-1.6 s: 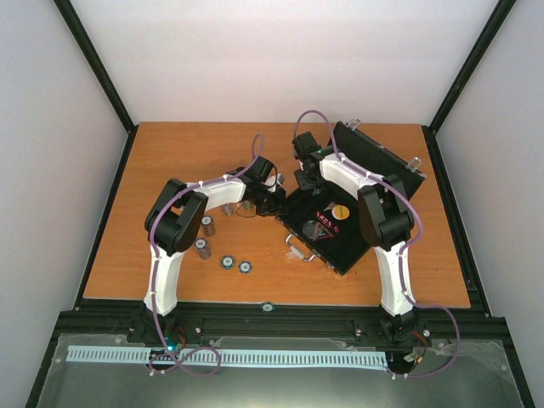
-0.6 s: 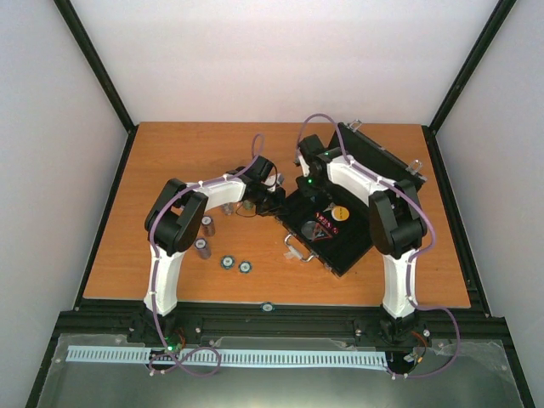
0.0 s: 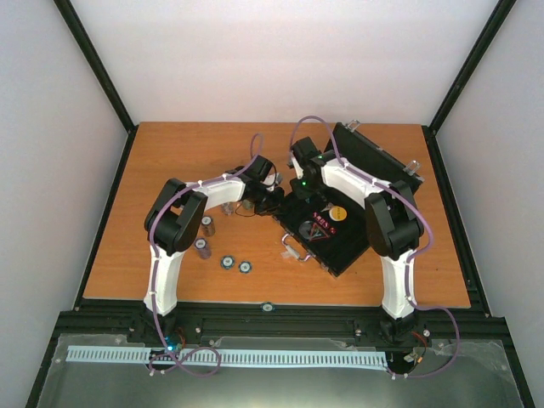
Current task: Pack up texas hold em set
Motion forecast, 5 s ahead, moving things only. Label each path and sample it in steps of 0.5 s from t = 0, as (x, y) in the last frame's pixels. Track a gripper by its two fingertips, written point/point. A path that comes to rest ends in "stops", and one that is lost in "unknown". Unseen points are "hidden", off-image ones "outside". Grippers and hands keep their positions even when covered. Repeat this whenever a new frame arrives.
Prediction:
robot's right gripper: (302, 193)/(303, 192) (294, 195)/(297, 194) (291, 202)/(306, 197) (291, 183)/(310, 176) (299, 197)/(315, 189) (305, 198)/(318, 190) (309, 191)/(314, 188) (311, 186)/(317, 184) (315, 185)/(320, 183) (318, 183)/(329, 180) (322, 182)/(333, 178)

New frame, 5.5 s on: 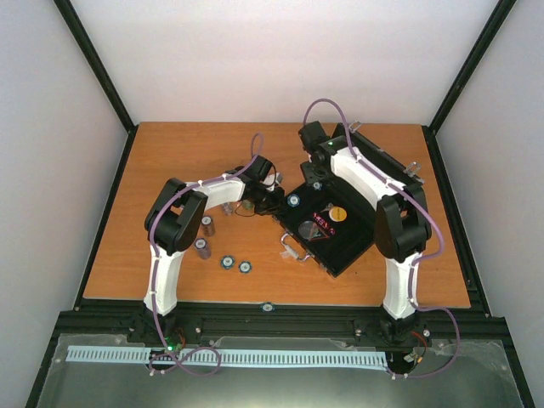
robot's left gripper: (285, 211)/(285, 211) (284, 209)/(284, 209) (284, 208)/(284, 208) (281, 203)/(281, 203) (275, 193)/(275, 193) (265, 199)/(265, 199) stops
robot's right gripper: (311, 178)/(329, 171) (295, 193)/(312, 186) (287, 203)/(303, 197) (288, 202)/(304, 197) (283, 209)/(300, 202) (286, 209)/(302, 202) (290, 206)/(300, 201) (294, 203)/(299, 201) (298, 197)/(300, 196) (293, 198)/(308, 190) (289, 203)/(305, 194)

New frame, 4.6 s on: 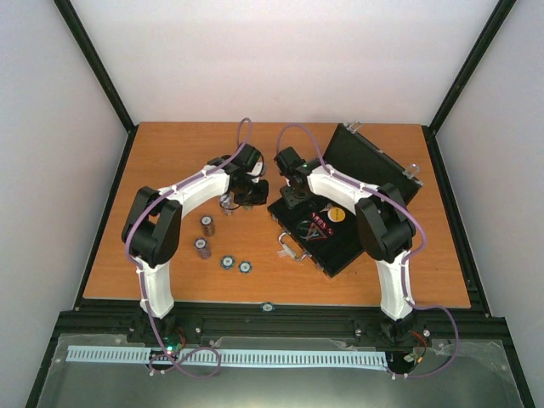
robot's left gripper: (264, 201)/(264, 201) (264, 203)/(264, 203) (264, 204)/(264, 204) (264, 204)/(264, 204) (264, 205)/(264, 205) (264, 205)/(264, 205) (264, 206)/(264, 206) (264, 207)/(264, 207) (265, 203)/(265, 203) (252, 180)/(275, 181) (197, 154)/(229, 151)
robot's right gripper: (291, 200)/(307, 192) (290, 206)/(305, 197) (295, 201)/(303, 197) (304, 196)/(307, 195) (314, 190)/(319, 188) (313, 190)/(325, 185) (321, 184)/(333, 178) (330, 180)/(342, 174) (321, 171)/(344, 163) (307, 175)/(337, 166) (278, 217)/(305, 200)

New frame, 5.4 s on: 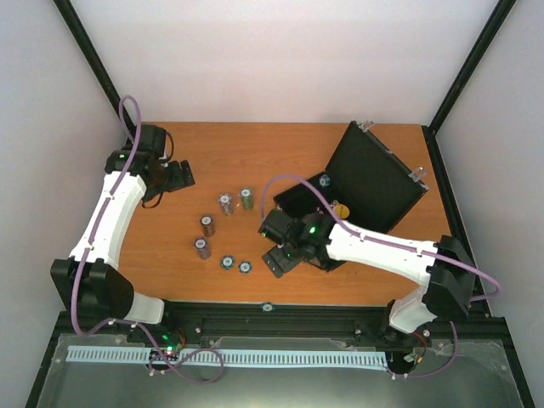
robot's left gripper: (157, 191)/(189, 179) (166, 186)/(196, 175) (173, 190)/(202, 179) (176, 191)/(205, 180) stops
robot's right gripper: (272, 263)/(297, 243) (247, 301)/(275, 284) (248, 312)/(277, 303) (248, 313)/(275, 310) (262, 307)/(287, 307) (264, 307)/(280, 307) (271, 306)/(284, 305) (260, 276)/(274, 273) (248, 261)/(260, 255) (241, 266)/(253, 260) (242, 269)/(254, 262)

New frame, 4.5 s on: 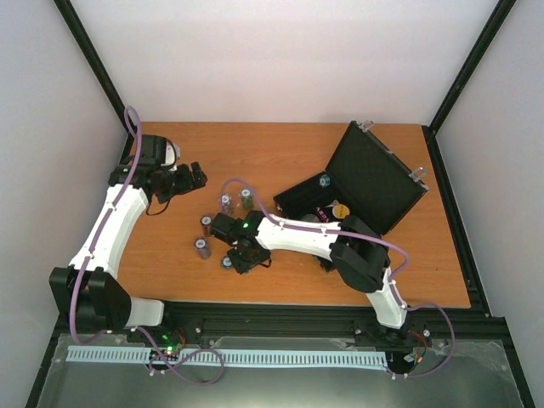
robot's right gripper: (241, 266)/(253, 260) (242, 269)/(254, 262) (238, 269)/(253, 260) (234, 268)/(256, 256) (237, 271)/(255, 260) (241, 270)/(250, 264) (242, 269)/(254, 262) (238, 257)/(256, 247) (235, 252)/(252, 243) (236, 249)/(248, 242) (238, 248)/(248, 243)

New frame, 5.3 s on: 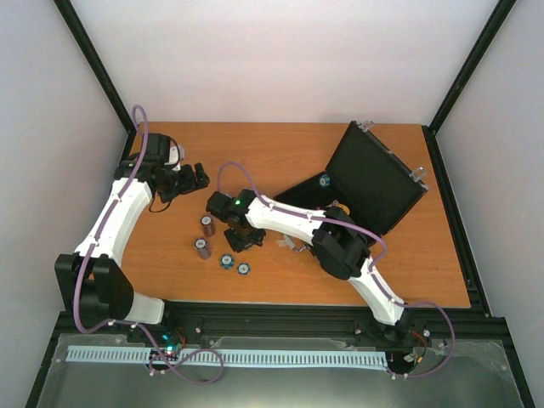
robot's right gripper: (241, 247)/(251, 242) (240, 264)/(253, 256) (239, 265)/(267, 248) (229, 264)/(252, 245) (222, 271)/(241, 251) (220, 272)/(236, 256) (225, 270)/(234, 262) (242, 257)/(251, 250) (247, 247)/(266, 234) (248, 250)/(273, 232) (235, 275)/(256, 257)

